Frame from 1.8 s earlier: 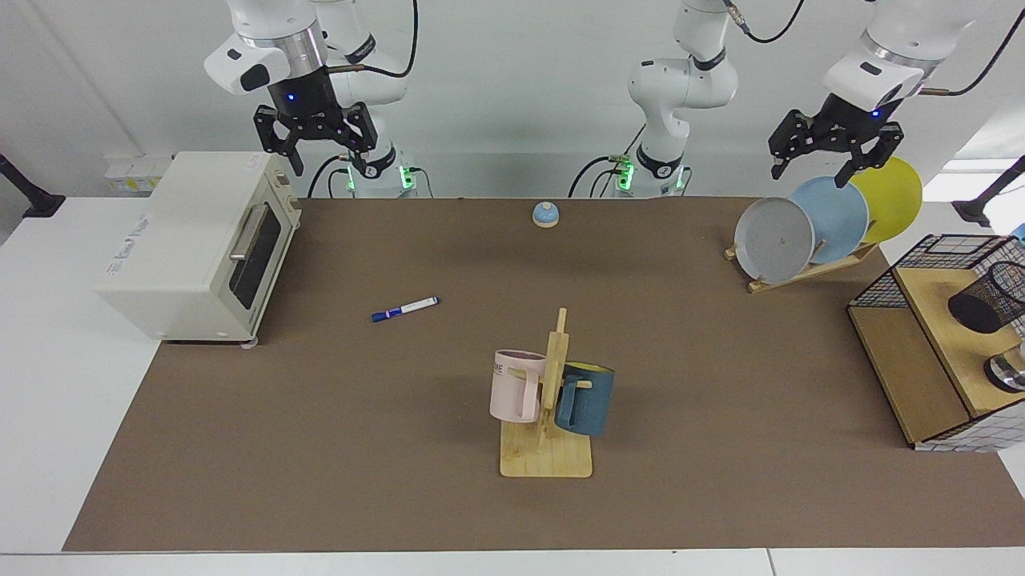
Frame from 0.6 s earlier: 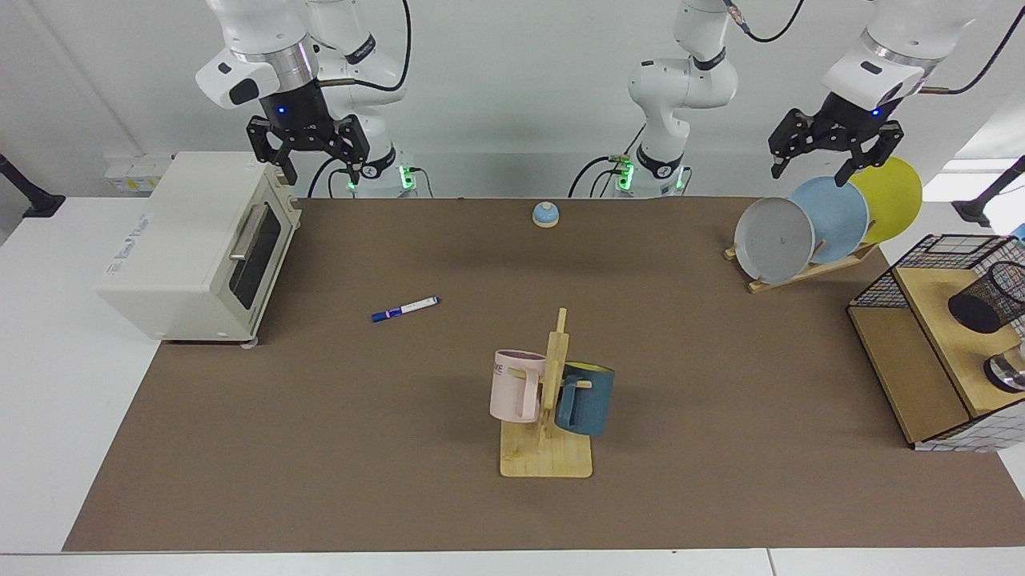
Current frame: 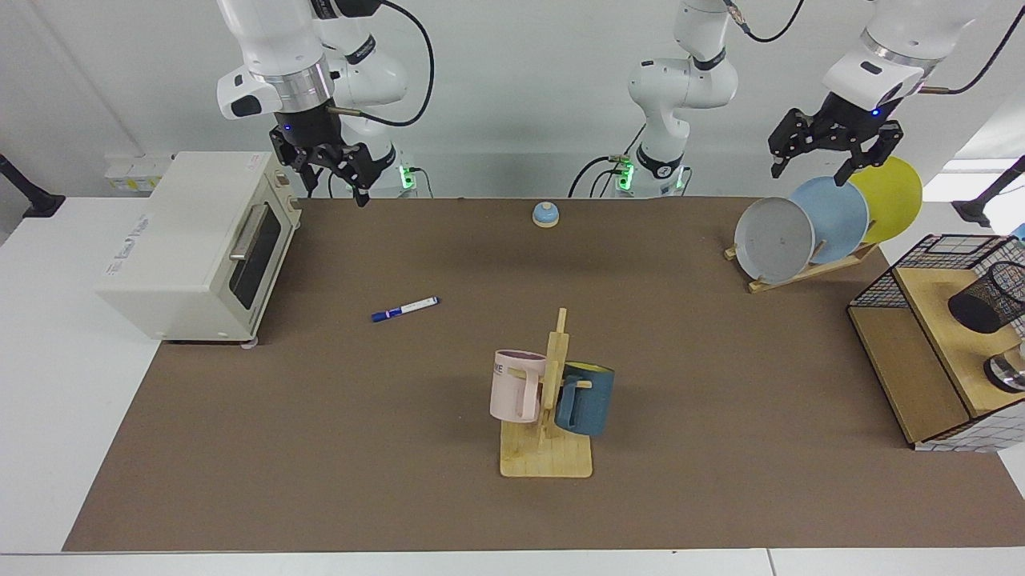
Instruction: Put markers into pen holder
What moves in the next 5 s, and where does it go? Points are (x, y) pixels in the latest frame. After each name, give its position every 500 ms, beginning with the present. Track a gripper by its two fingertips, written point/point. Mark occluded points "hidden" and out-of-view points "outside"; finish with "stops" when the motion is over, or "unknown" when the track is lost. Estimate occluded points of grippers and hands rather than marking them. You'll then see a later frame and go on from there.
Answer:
robot's right gripper: (315, 190)/(363, 203) (334, 208)/(365, 235) (341, 241)/(361, 273) (344, 265)/(354, 301) (351, 286)/(359, 322) (363, 291)/(368, 325) (374, 294)/(379, 328) (382, 299)/(386, 332) (395, 298)/(402, 329) (398, 309)/(401, 324) (402, 313)/(403, 318)

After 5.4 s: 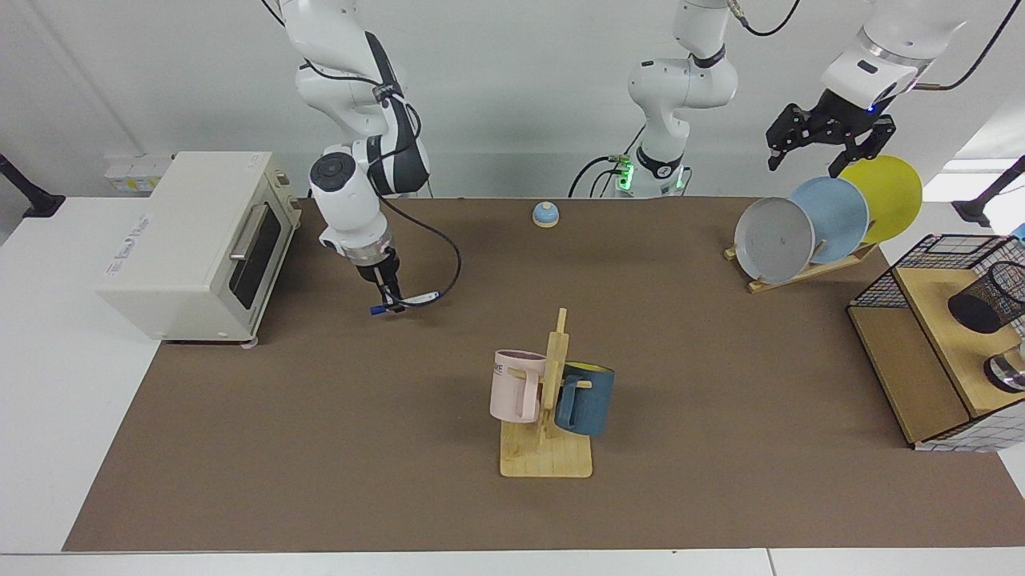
blue and white marker: (404, 302) (406, 260) (441, 225) (495, 201) (525, 193) (546, 192) (553, 191) stops
robot's left gripper: (774, 168)/(830, 175) (774, 168)/(831, 174) (767, 168)/(823, 175) (746, 161)/(801, 181) (703, 151)/(749, 184) (642, 154)/(676, 188) (595, 165)/(616, 193) (569, 173)/(584, 196) (555, 176)/(568, 198) (551, 174)/(564, 195) (551, 173)/(562, 193)
robot's right gripper: (399, 307)/(401, 313) (394, 264)/(396, 270) (429, 229)/(431, 235) (493, 202)/(495, 208) (511, 199)/(513, 205) (543, 196)/(546, 201) stops

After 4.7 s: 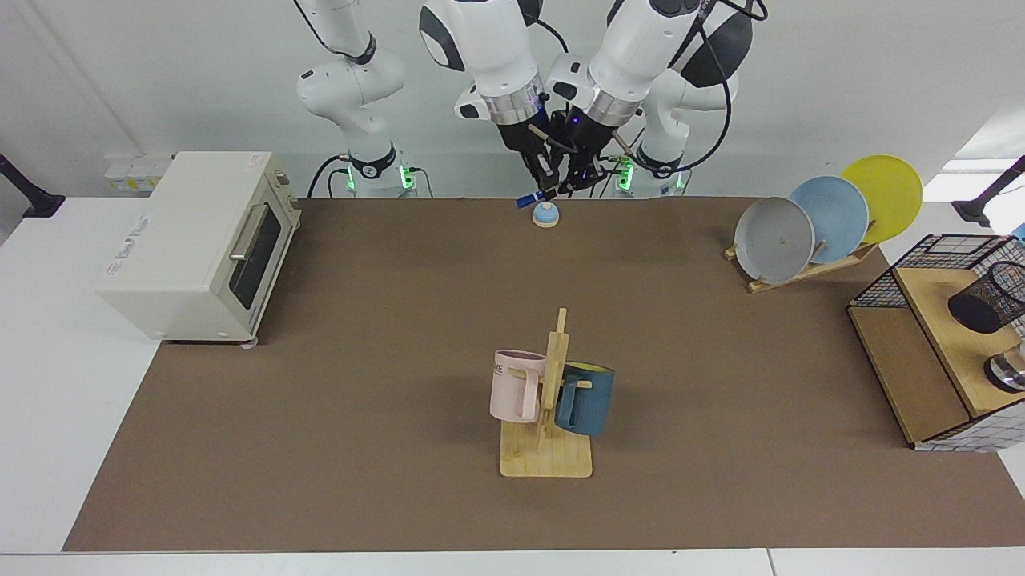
blue and white marker: (556, 190) (556, 190) (554, 189) (554, 189) (552, 187) (552, 186) (559, 187) (576, 192) (609, 196) (656, 203) (765, 205)
robot's left gripper: (550, 172)/(562, 193) (552, 174)/(563, 192) (557, 178)/(565, 192) (559, 183)/(564, 190) (557, 181)/(561, 188) (557, 179)/(561, 186) (564, 182)/(569, 189) (584, 186)/(590, 193) (616, 189)/(622, 195) (663, 193)/(670, 199) (772, 189)/(781, 194)
robot's right gripper: (546, 194)/(550, 199) (546, 193)/(550, 198) (545, 192)/(549, 197) (545, 191)/(549, 196) (542, 189)/(552, 202) (533, 178)/(556, 204) (484, 186)/(515, 209) (424, 204)/(466, 220) (374, 225)/(425, 232) (333, 237)/(386, 238) (332, 240)/(386, 239)

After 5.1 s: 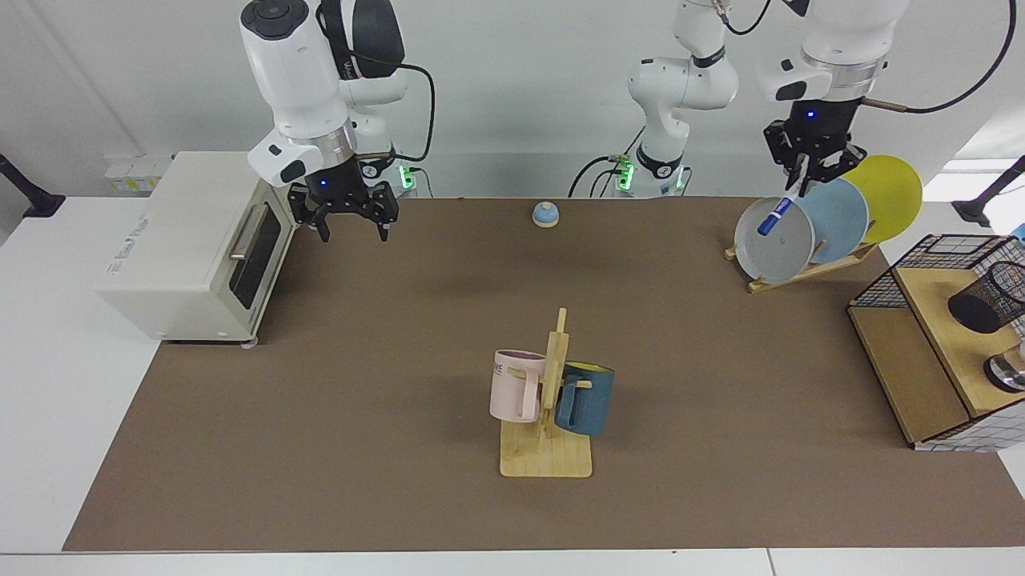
blue and white marker: (782, 205) (910, 194) (995, 186) hidden hidden hidden hidden (1021, 278) (1018, 286) (1013, 291) (1011, 291)
robot's left gripper: (789, 190)/(799, 195) (925, 174)/(937, 178) outside outside outside outside outside outside outside outside outside

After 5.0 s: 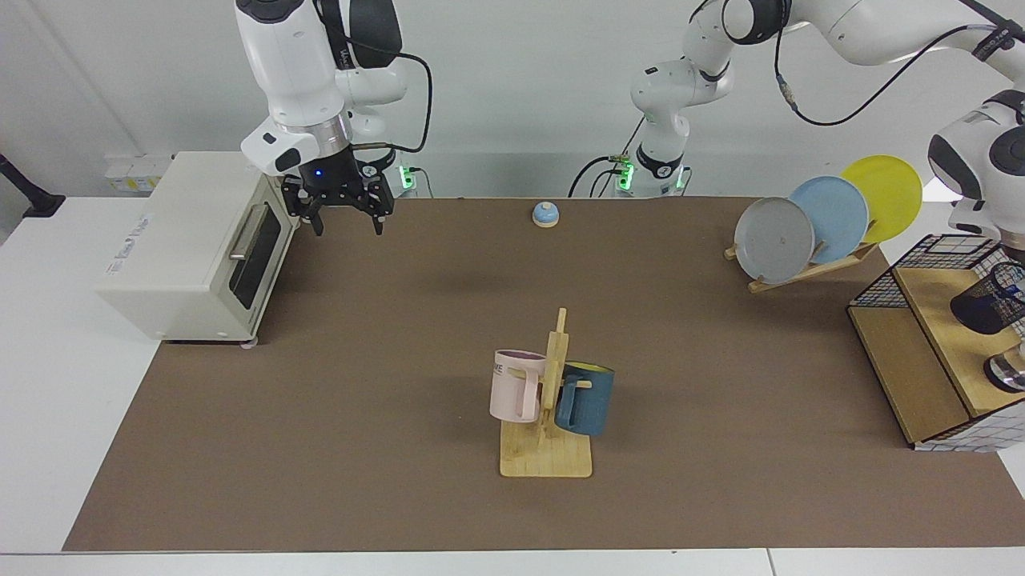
robot's left gripper: outside outside (1023, 266)/outside outside outside outside (1003, 213)/outside (904, 222)/(961, 253) (797, 216)/(858, 236) (749, 200)/(806, 212) (745, 182)/(802, 193)

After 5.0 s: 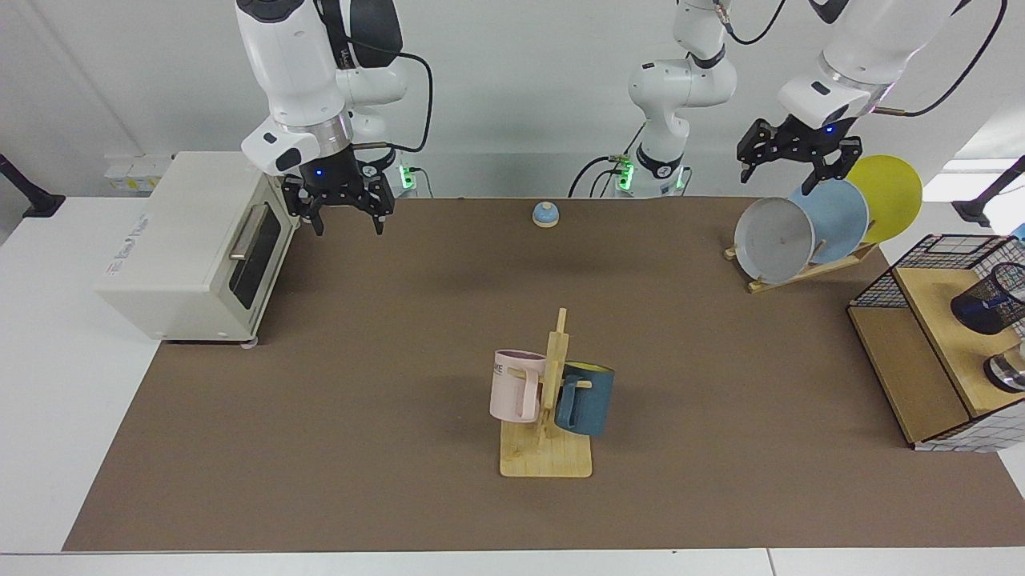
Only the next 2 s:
robot's left gripper: (745, 182)/(802, 193) (760, 196)/(819, 205) (771, 221)/(826, 225) (761, 222)/(816, 224) (761, 222)/(816, 224)

